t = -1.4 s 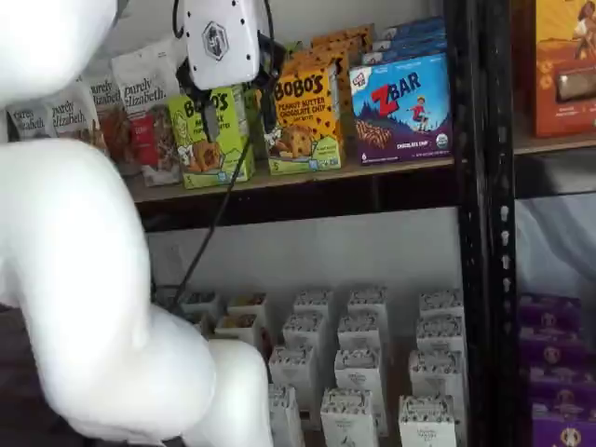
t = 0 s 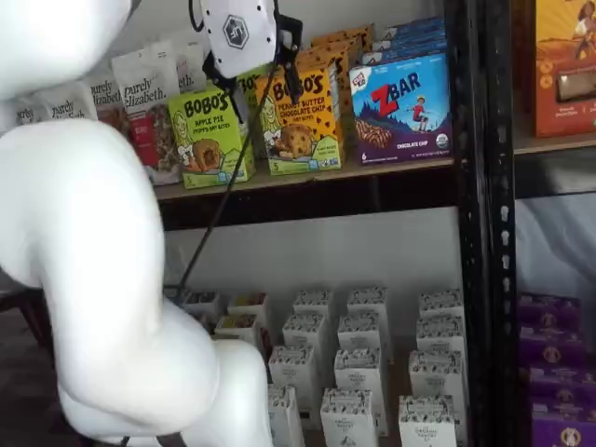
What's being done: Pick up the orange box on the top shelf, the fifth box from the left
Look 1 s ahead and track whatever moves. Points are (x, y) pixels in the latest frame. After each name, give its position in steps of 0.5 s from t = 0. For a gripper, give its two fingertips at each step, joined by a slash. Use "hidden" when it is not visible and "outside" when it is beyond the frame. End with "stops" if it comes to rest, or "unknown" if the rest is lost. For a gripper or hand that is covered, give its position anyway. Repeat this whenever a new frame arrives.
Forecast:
gripper: (249, 115)/(297, 99) (253, 97)/(299, 81) (248, 86)/(293, 75)

